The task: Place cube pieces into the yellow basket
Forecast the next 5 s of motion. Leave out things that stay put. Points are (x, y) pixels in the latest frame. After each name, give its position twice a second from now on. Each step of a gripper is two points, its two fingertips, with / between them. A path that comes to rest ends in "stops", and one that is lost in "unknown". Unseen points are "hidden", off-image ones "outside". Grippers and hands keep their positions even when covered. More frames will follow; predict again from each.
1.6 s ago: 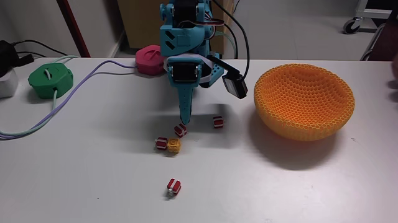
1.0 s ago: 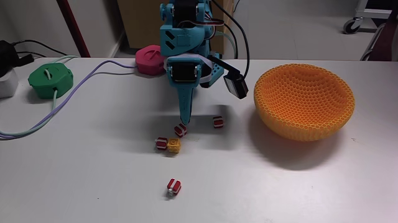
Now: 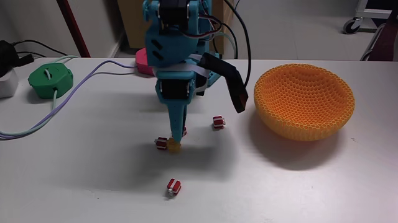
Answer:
yellow cube: (174, 146) (189, 138) (204, 130) (229, 124) (260, 118) (292, 112) (298, 111) stops
red and white cube: (174, 186) (174, 186) (174, 186) (174, 186) (174, 186) (174, 186) hidden hidden hidden (280, 75) (294, 96)
teal robot gripper: (177, 130)/(177, 142) (187, 128)/(188, 140) (197, 126)/(199, 137) (194, 136)/(197, 146) (182, 154)/(185, 163) (171, 171)/(174, 179) (169, 181)/(172, 189) (169, 189)/(172, 196) (167, 183)/(169, 190) (273, 76)/(292, 79) (289, 75)/(318, 75)

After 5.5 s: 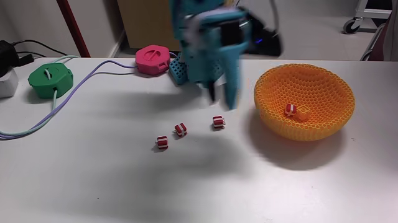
red and white cube: (162, 143) (162, 143) (162, 143) (170, 137) (223, 106) (297, 86) (302, 106) stops
red and white cube: (180, 130) (180, 130) (180, 130) (180, 130) (180, 130) (180, 130) (180, 130) (180, 130) (189, 128) (202, 125) (216, 121)
teal robot gripper: (213, 102)/(231, 108) (174, 131)/(179, 139) (164, 138)/(168, 149) (169, 138)/(174, 146) (219, 103)/(229, 108) (279, 77)/(299, 79) (223, 106)/(236, 115) (194, 117)/(203, 127) (189, 121)/(198, 131) (201, 121)/(211, 130) (213, 121)/(224, 128)

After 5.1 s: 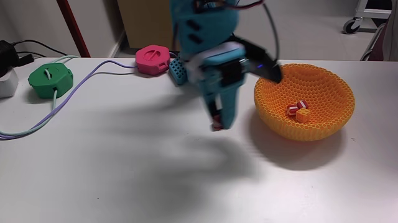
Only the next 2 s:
red and white cube: (219, 121) (252, 112) (286, 103) (292, 102) (292, 102)
teal robot gripper: (216, 121)/(227, 128) (213, 120)/(222, 128) (210, 119)/(216, 127) (207, 129)/(211, 137) (235, 124)/(245, 134)

